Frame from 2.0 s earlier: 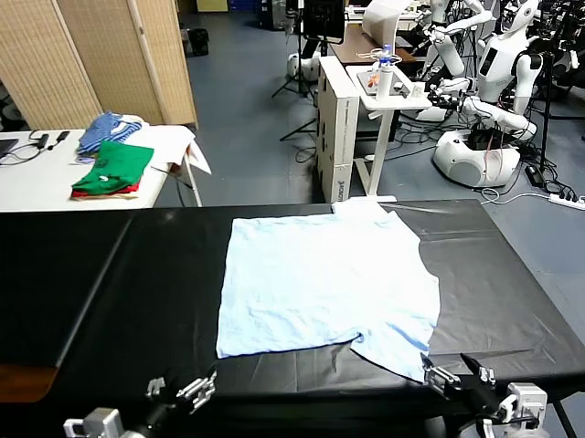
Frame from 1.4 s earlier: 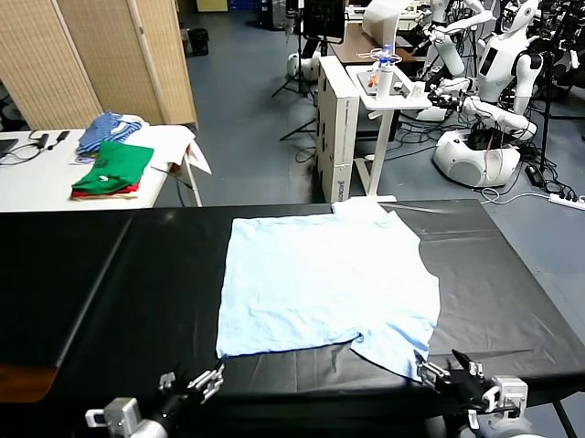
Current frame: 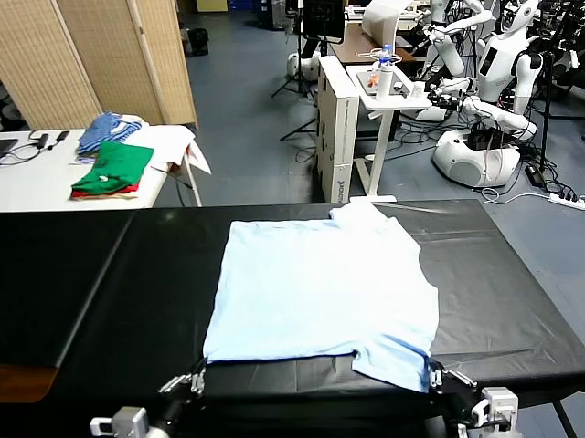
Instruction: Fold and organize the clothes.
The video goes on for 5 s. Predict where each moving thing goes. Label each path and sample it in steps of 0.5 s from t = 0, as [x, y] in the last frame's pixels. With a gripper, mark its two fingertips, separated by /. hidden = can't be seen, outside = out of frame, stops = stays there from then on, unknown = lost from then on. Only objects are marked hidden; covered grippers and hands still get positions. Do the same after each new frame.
light blue T-shirt: [327, 292] [324, 285] [322, 277] [319, 270] [319, 271] [320, 271] [320, 271] [320, 271] [320, 271] [314, 283] [306, 302]
robot's left gripper: [205, 358]/[209, 358] [197, 351]/[201, 351] [201, 303]/[204, 303] [210, 290]/[213, 290] [215, 282]/[218, 282] [193, 287]/[227, 290] [199, 315]/[235, 316] [202, 320]/[233, 321] [214, 321]/[217, 321] [194, 332]/[198, 333] [183, 361]/[187, 362]
robot's right gripper: [422, 362]/[418, 363] [416, 315]/[412, 315] [410, 275]/[407, 276] [401, 273]/[398, 273] [399, 275]/[395, 275] [428, 289]/[393, 295] [435, 307]/[400, 313] [424, 309]/[410, 312] [425, 314]/[421, 314] [427, 333]/[424, 334] [425, 340]/[413, 343]

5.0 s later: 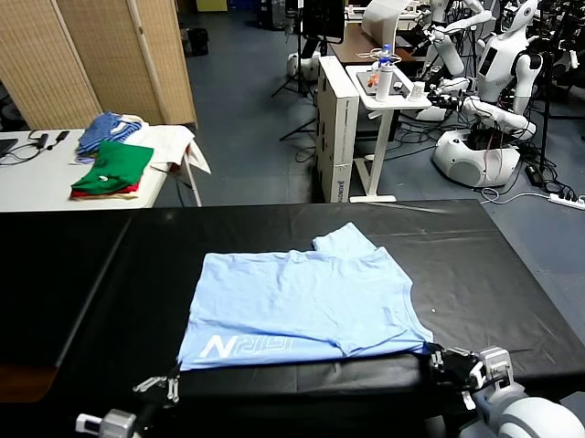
light blue T-shirt: [306, 302] [303, 308] [303, 308] [303, 308] [303, 308] [303, 308] [303, 308] [303, 308] [303, 306] [303, 309] [303, 316]
robot's left gripper: [183, 361]/[187, 362] [152, 365]/[195, 369] [164, 307]/[202, 304] [176, 261]/[208, 259] [186, 254]/[217, 253] [193, 260]/[222, 259] [205, 257]/[213, 257] [208, 256]/[211, 256] [202, 252]/[205, 252] [200, 261]/[204, 261] [203, 279]/[207, 280]
robot's right gripper: [425, 340]/[413, 343] [431, 320]/[394, 330] [422, 255]/[388, 261] [399, 231]/[368, 236] [388, 233]/[359, 239] [380, 235]/[356, 240] [370, 239]/[362, 241] [369, 233]/[366, 234] [371, 223]/[369, 224] [387, 244]/[384, 244] [400, 274]/[397, 275]

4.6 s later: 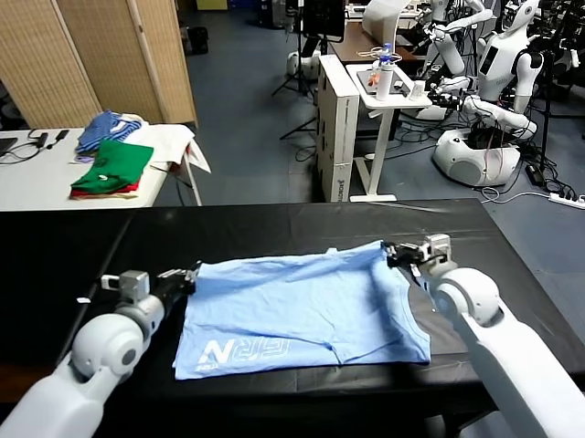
light blue T-shirt: [303, 309] [303, 317] [303, 325] [303, 329] stops
robot's left gripper: [203, 263]/[206, 264] [200, 284]/[204, 285] [190, 311]/[194, 312] [190, 326]/[194, 326] [160, 326]/[199, 331] [166, 291]/[202, 290] [178, 296]/[212, 297] [195, 301]/[202, 301] [199, 301]/[202, 301] [189, 302]/[193, 302] [160, 300]/[192, 301]
robot's right gripper: [391, 250]/[388, 251] [401, 280]/[398, 281] [399, 310]/[396, 312] [394, 318]/[391, 320] [411, 295]/[377, 307] [413, 270]/[380, 276] [412, 273]/[380, 277] [400, 274]/[382, 276] [398, 274]/[395, 274] [398, 276]/[395, 276] [418, 267]/[385, 272]

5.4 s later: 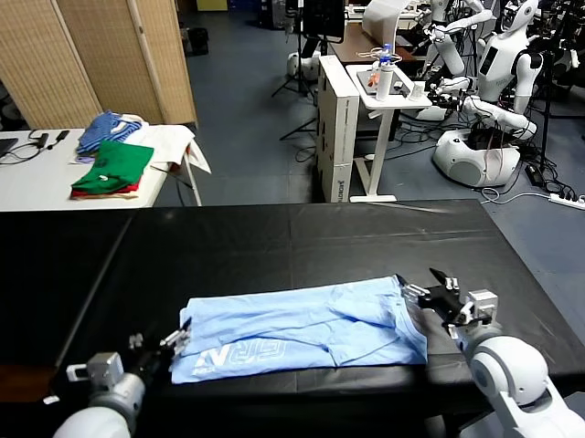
light blue T-shirt: [301, 329] [301, 329] [301, 329] [284, 329] [236, 327] [246, 328] [269, 328] [275, 328] stops
robot's left gripper: [158, 320]/[195, 316] [166, 339]/[202, 332] [189, 336]/[199, 334] [181, 327]/[186, 327] [122, 312]/[127, 313] [170, 306]/[175, 306] [263, 304]/[267, 303] [294, 305]/[298, 305] [306, 311]/[310, 310] [311, 313]/[321, 311] [289, 289]/[321, 287]
robot's right gripper: [434, 266]/[399, 271] [433, 264]/[397, 269] [428, 262]/[392, 268] [431, 263]/[395, 268] [428, 266]/[393, 270] [440, 271]/[403, 274] [453, 288]/[415, 290] [451, 292]/[413, 294] [451, 291]/[414, 294] [436, 291]/[400, 296] [396, 285]/[362, 297]

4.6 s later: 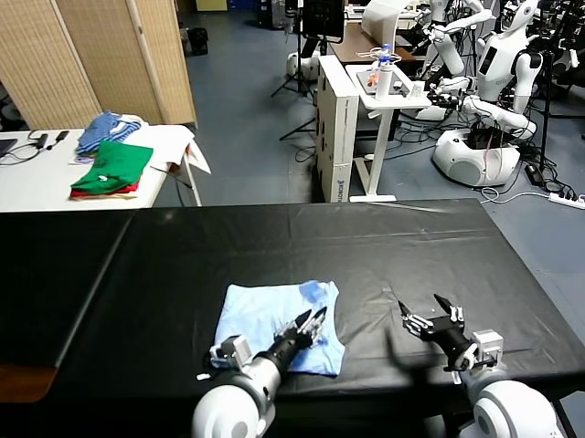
light blue T-shirt: [279, 328] [279, 328] [279, 328] [281, 328] [281, 328] [280, 328] [276, 327] [240, 322] [154, 312] [131, 313] [177, 316]
robot's left gripper: [311, 312]/[329, 309] [270, 284]/[302, 284] [210, 287]/[246, 289] [198, 295]/[234, 295] [213, 311]/[245, 306] [223, 316]/[250, 306] [232, 312]/[244, 307] [215, 302]/[219, 302] [125, 284]/[130, 285] [107, 275]/[113, 275] [225, 291]/[230, 290]
robot's right gripper: [431, 290]/[395, 297] [385, 285]/[352, 298] [348, 288]/[317, 304] [362, 282]/[330, 297] [386, 268]/[351, 280] [389, 268]/[354, 279] [388, 270]/[353, 282] [390, 272]/[354, 284] [384, 274]/[350, 285] [385, 278]/[350, 289] [397, 279]/[361, 290]

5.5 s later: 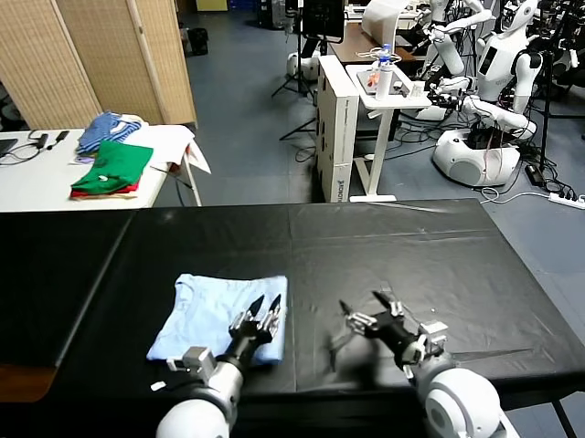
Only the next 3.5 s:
light blue T-shirt: [224, 319] [228, 321] [229, 321] [253, 320] [265, 320] [274, 320] stops
robot's left gripper: [266, 297]/[278, 296] [231, 288]/[266, 288] [207, 293]/[243, 292] [200, 297]/[236, 294] [189, 297]/[225, 293] [170, 305]/[208, 300] [156, 333]/[197, 329] [147, 355]/[190, 353]
robot's right gripper: [376, 287]/[342, 296] [325, 307]/[294, 314] [297, 316]/[279, 320] [303, 314]/[300, 314] [342, 307]/[335, 309] [378, 287]/[344, 296] [417, 294]/[376, 302] [454, 348]/[408, 349]

